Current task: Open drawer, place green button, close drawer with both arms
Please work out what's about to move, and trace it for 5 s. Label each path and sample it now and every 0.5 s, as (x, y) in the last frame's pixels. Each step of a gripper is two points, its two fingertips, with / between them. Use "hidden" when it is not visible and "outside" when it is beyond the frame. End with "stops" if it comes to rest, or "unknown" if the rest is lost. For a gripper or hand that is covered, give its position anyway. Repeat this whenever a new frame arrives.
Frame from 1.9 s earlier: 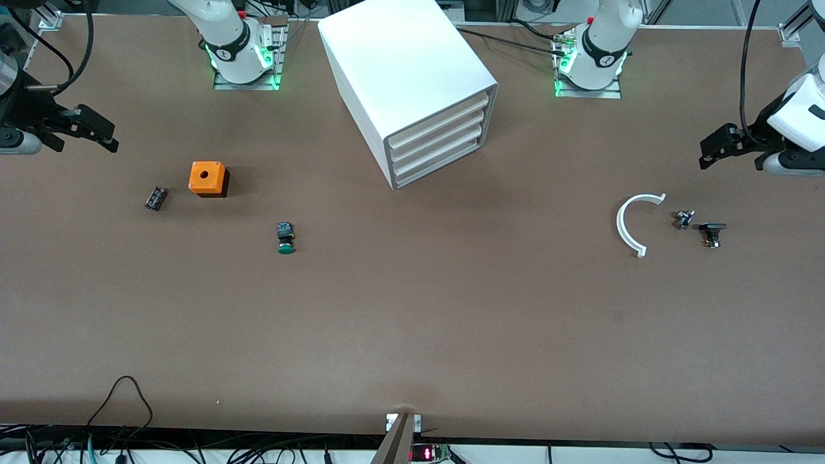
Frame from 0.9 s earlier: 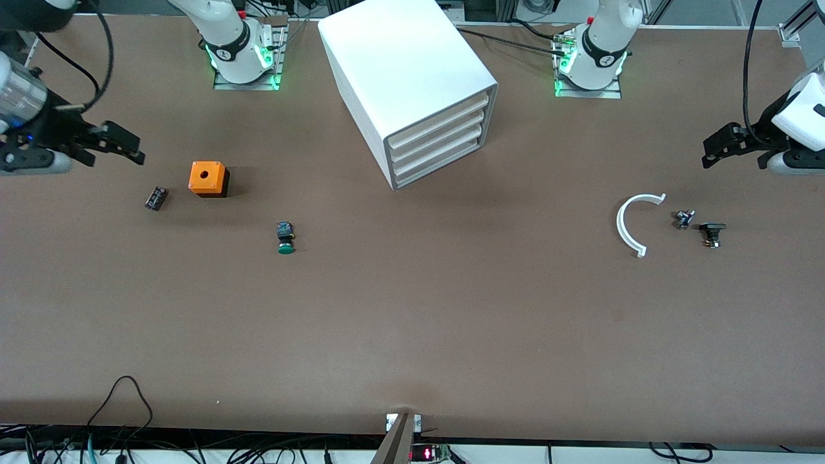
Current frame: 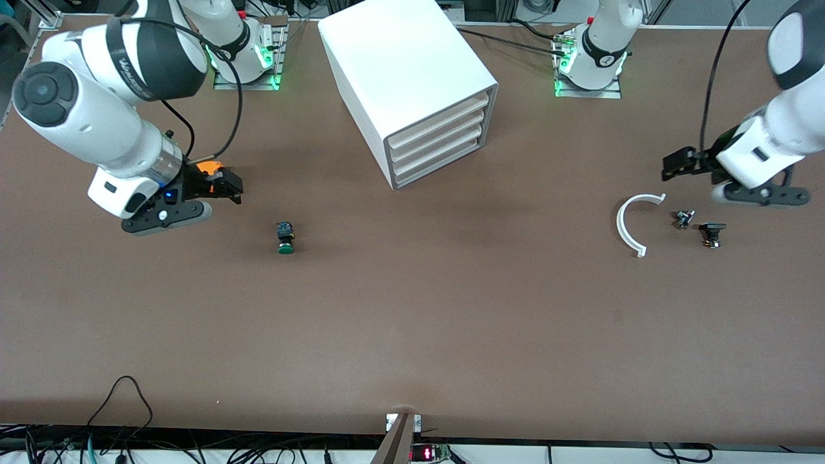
green push button: (285, 237) (285, 237) (285, 237) (285, 237) (285, 238) (285, 239) (285, 240) (280, 247) (320, 236) (388, 209) (435, 183)
white drawer: (418, 133) (418, 133) (418, 133) (418, 133) (418, 133) (420, 135) (421, 136) (441, 161) (450, 173) stops
robot's left gripper: (662, 177)/(707, 180) (570, 190)/(603, 196) (510, 177)/(535, 186) (469, 162)/(488, 171) (452, 147)/(467, 160) (443, 143)/(456, 152) (445, 145)/(448, 148) (469, 187)/(472, 190) (492, 213)/(507, 222) (592, 204)/(623, 220) (676, 176)/(723, 186)
robot's right gripper: (193, 212)/(237, 201) (215, 222)/(255, 218) (240, 231)/(276, 228) (262, 235)/(295, 230) (267, 238)/(299, 233) (280, 236)/(297, 233) (281, 241)/(295, 239) (268, 243)/(285, 238) (302, 240)/(317, 229) (382, 213)/(388, 196) (435, 189)/(433, 173)

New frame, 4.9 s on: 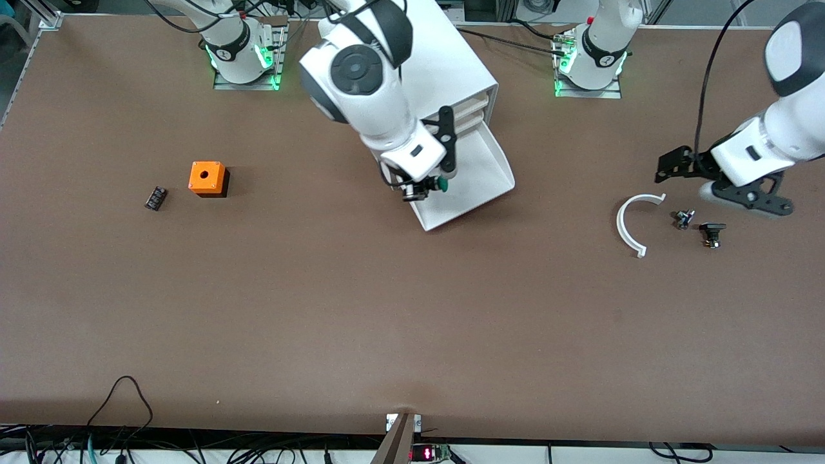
green push button: (432, 184) (444, 179) (453, 178) (455, 183) (455, 186) (455, 186) (455, 186) (455, 186) (455, 186) hidden hidden
white drawer: (450, 173) (450, 173) (450, 173) (450, 173) (450, 173) (450, 173) (450, 173) (450, 173) (449, 172) (431, 149) (418, 133)
robot's left gripper: (658, 179)/(702, 191) (695, 177)/(746, 186) (703, 177)/(754, 189) (704, 175)/(756, 177) (705, 183)/(757, 184) (667, 209)/(715, 208) (578, 240)/(617, 239) (532, 251)/(566, 244) (487, 236)/(519, 230) (448, 196)/(479, 191) (432, 164)/(463, 162)
robot's right gripper: (423, 196)/(422, 180) (445, 185)/(440, 171) (449, 184)/(443, 171) (452, 192)/(446, 180) (454, 196)/(446, 174) (449, 194)/(446, 161) (423, 177)/(439, 143) (353, 182)/(392, 161) (239, 203)/(289, 200) (138, 202)/(189, 209) (64, 186)/(115, 189)

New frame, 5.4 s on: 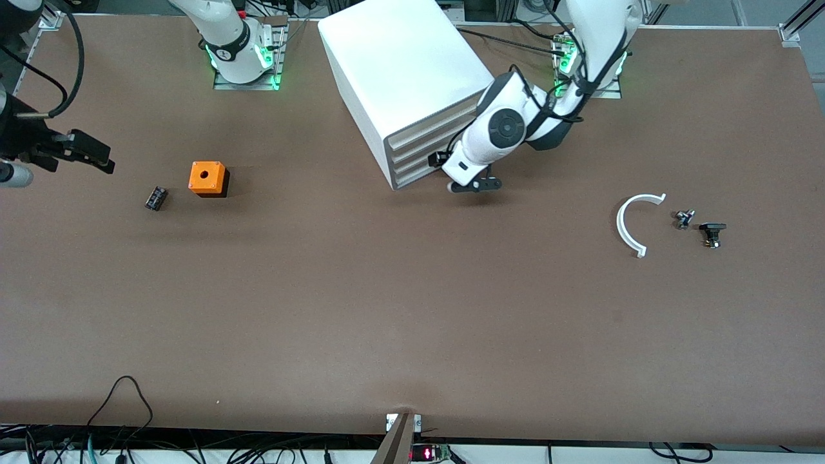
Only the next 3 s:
robot's left gripper: (436, 165)/(467, 162) (525, 227)/(555, 218) (618, 221)/(656, 217) (679, 195)/(725, 195) (707, 190)/(759, 193) stops
robot's right gripper: (58, 166)/(110, 168) (66, 147)/(117, 149) stops

